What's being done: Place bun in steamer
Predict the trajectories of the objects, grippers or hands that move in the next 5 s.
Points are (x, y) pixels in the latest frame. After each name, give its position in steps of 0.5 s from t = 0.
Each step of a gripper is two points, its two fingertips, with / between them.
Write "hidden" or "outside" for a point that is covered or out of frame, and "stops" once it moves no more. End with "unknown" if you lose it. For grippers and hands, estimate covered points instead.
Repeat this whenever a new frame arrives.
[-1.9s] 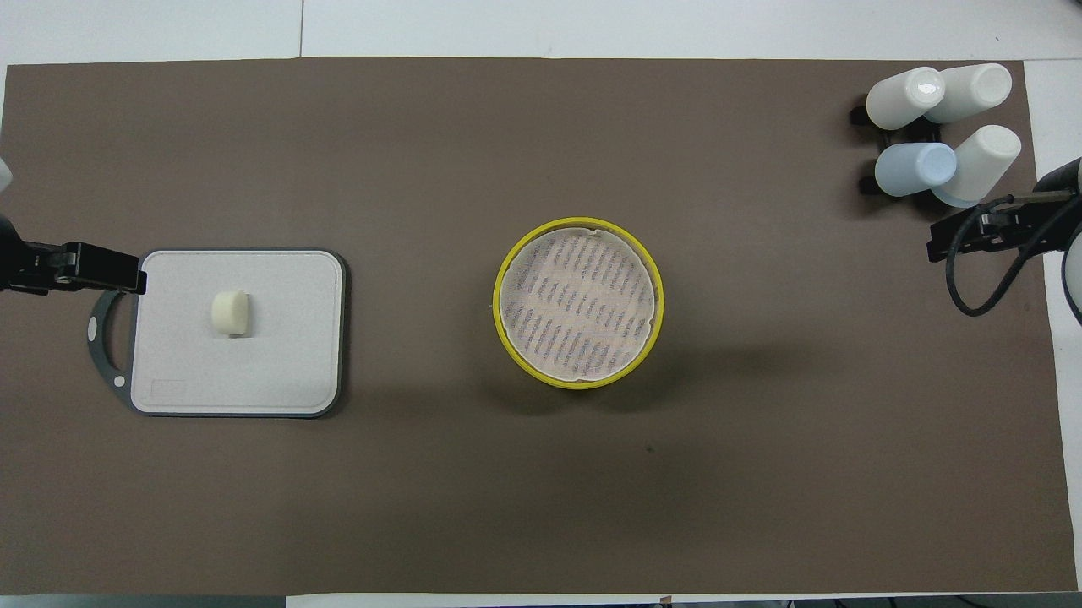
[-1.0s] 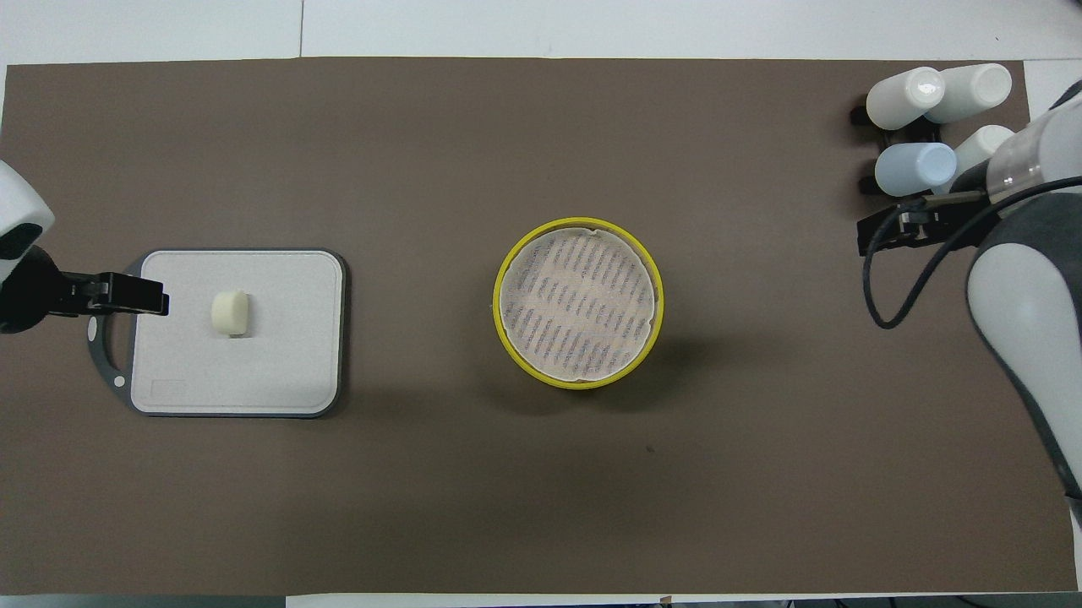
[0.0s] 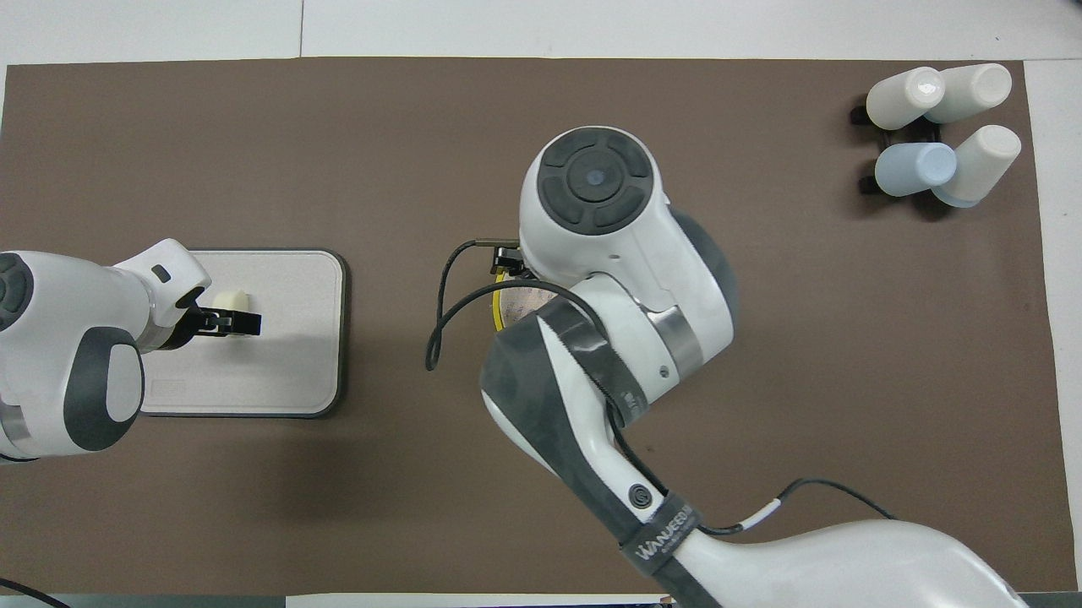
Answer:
small white bun: (230, 312) (230, 312) (235, 311) (238, 307) (227, 284) (258, 247) hidden hidden hidden hidden hidden
yellow-rimmed steamer lid: (578, 302) (578, 302) (578, 302) (578, 302) (638, 238) hidden hidden (854, 164) (856, 179) (858, 184) (843, 188)
robot's left gripper: (251, 323)/(189, 322) (260, 324)/(200, 323) (255, 325)/(221, 324) (249, 322)/(229, 322) (241, 305)/(221, 304) (245, 269)/(227, 270) (404, 245)/(384, 249) (531, 287)/(512, 289) (574, 327)/(556, 326) (580, 324)/(556, 324) (599, 321)/(538, 323)
robot's right gripper: (593, 277)/(521, 270) (526, 283)/(458, 277) (518, 298)/(453, 292) (505, 299)/(478, 297) (510, 275)/(504, 275) (660, 169)/(653, 169) (757, 158)/(750, 158) (779, 158)/(772, 158) (775, 171)/(769, 171) (776, 176)/(769, 176) (767, 177)/(761, 176)

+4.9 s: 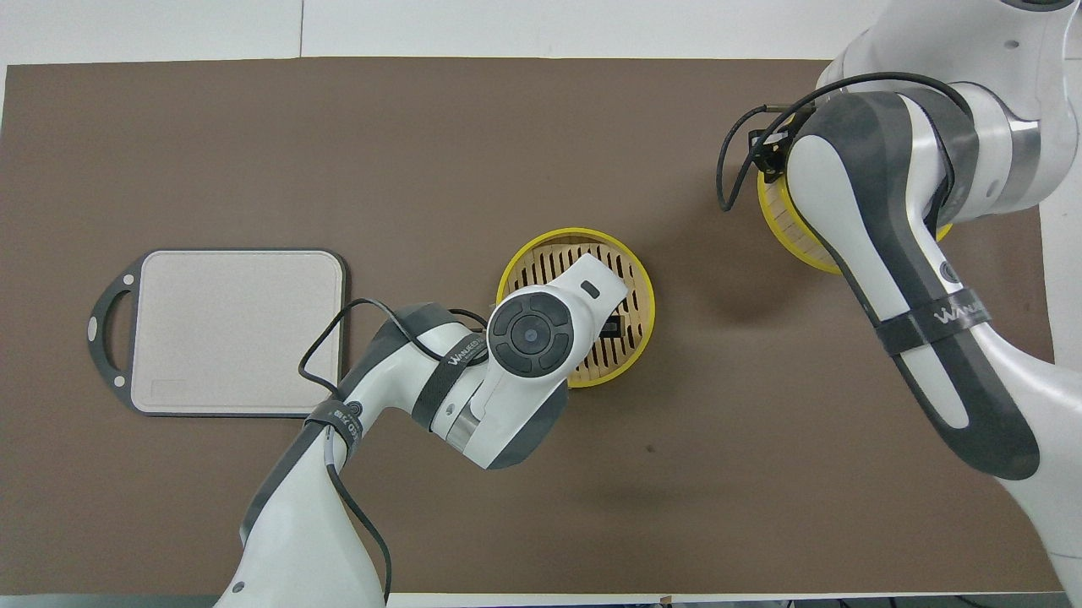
yellow-rimmed steamer lid: (855, 184) (803, 201) (701, 249) (620, 288) (586, 293) (577, 297) stops
robot's left gripper: (598, 322)/(540, 325) (576, 298)/(513, 304) (500, 272)/(433, 282) (357, 257)/(286, 263) (234, 269)/(162, 268) (187, 286)/(111, 286) (136, 302)/(49, 300) (131, 302)/(43, 299) (130, 294)/(41, 291) (128, 283)/(39, 280) (128, 281)/(38, 278)
robot's right gripper: (773, 176)/(767, 175) (721, 189)/(714, 188) (621, 223)/(615, 222) (528, 274)/(522, 273) (487, 282)/(481, 281) (497, 278)/(491, 277) (502, 282)/(497, 281) (500, 286)/(495, 285) (505, 287)/(489, 283) (570, 237)/(501, 231) (803, 196)/(725, 208)

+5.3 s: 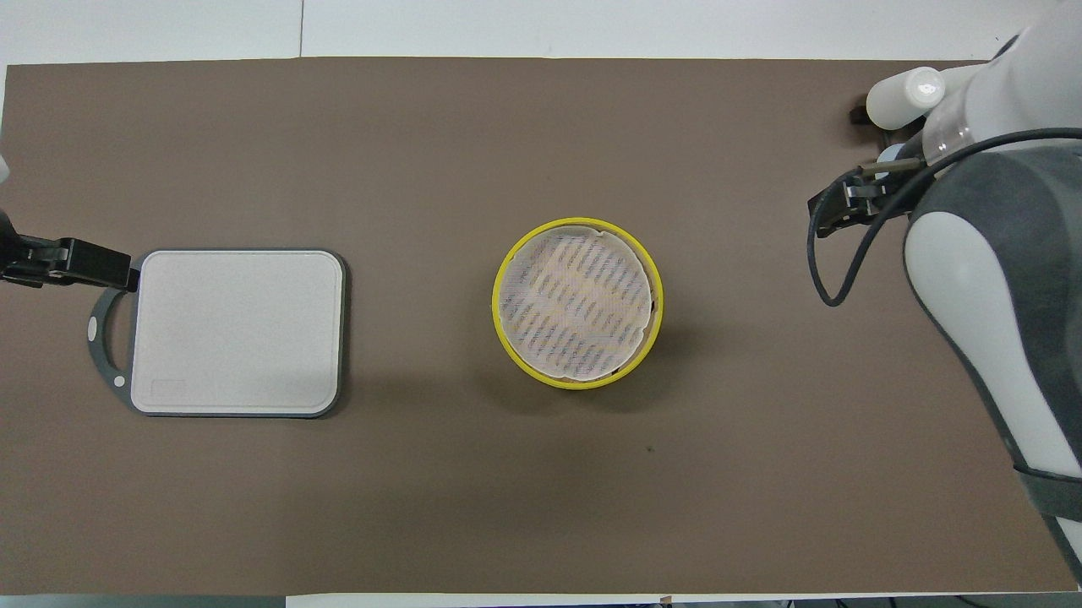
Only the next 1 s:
robot's right gripper: (911, 222)/(826, 229) (970, 264)/(886, 268) (997, 260)/(913, 264)

